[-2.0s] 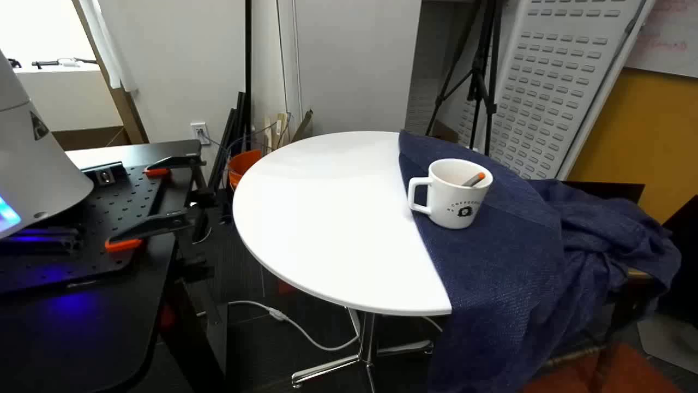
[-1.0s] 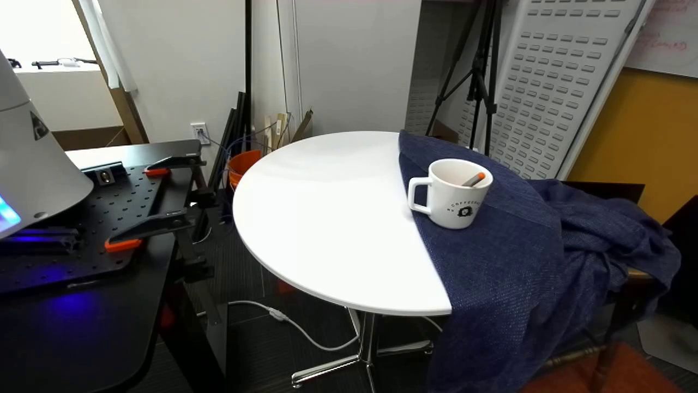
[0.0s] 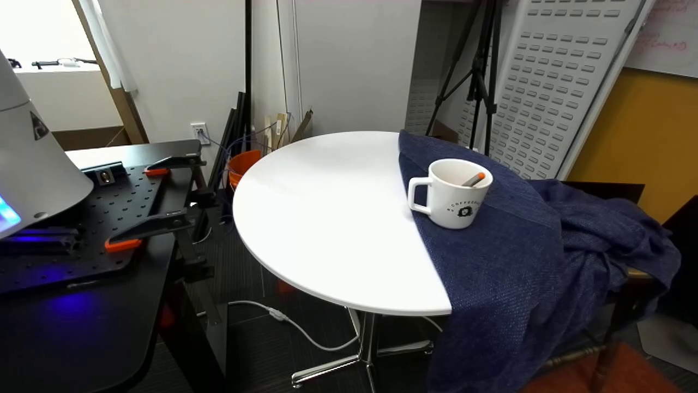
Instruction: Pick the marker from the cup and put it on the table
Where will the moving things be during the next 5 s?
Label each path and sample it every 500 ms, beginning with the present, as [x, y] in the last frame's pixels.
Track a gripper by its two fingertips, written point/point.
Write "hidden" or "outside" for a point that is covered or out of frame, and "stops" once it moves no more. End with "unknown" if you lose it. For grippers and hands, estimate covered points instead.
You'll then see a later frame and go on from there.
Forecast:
gripper: outside outside outside outside [439, 9]/[498, 10] [444, 56]/[497, 54] [442, 75]/[490, 73] [438, 85]/[486, 82] [433, 121]/[482, 114] [454, 151]/[502, 139] [465, 169]/[507, 156]

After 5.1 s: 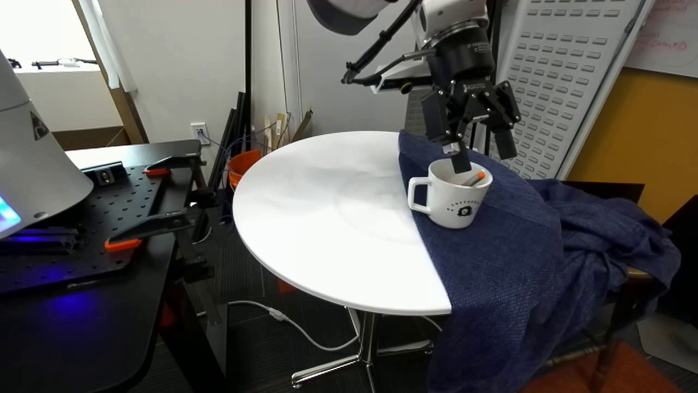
gray marker with orange cap: [457, 193] [457, 193] [457, 193] [461, 186] [469, 175] [476, 164] [483, 134] [477, 108] [463, 90] [446, 84] [435, 84]
gripper: [466, 171]/[507, 157] [468, 179]/[506, 165] [473, 188]/[505, 176] [487, 189]/[501, 184] [494, 186]/[498, 184] [504, 161]/[509, 159] [514, 122]/[519, 120] [509, 80]/[513, 78] [489, 72]/[492, 70] [468, 67]/[471, 65] [458, 71]/[461, 69]

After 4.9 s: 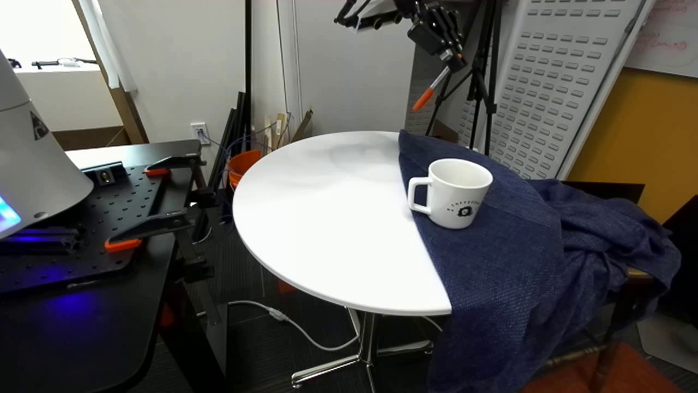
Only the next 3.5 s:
gray marker with orange cap: [436, 83] [425, 93] [413, 102] [403, 111] [399, 116] [395, 126] [392, 153] [392, 156]
gripper: [459, 69]/[462, 68] [450, 79]/[452, 77] [439, 91]/[441, 90] [428, 110]/[429, 109] [425, 117]/[425, 115] [421, 123]/[421, 121] [421, 124]/[421, 115] [423, 119]/[423, 109]

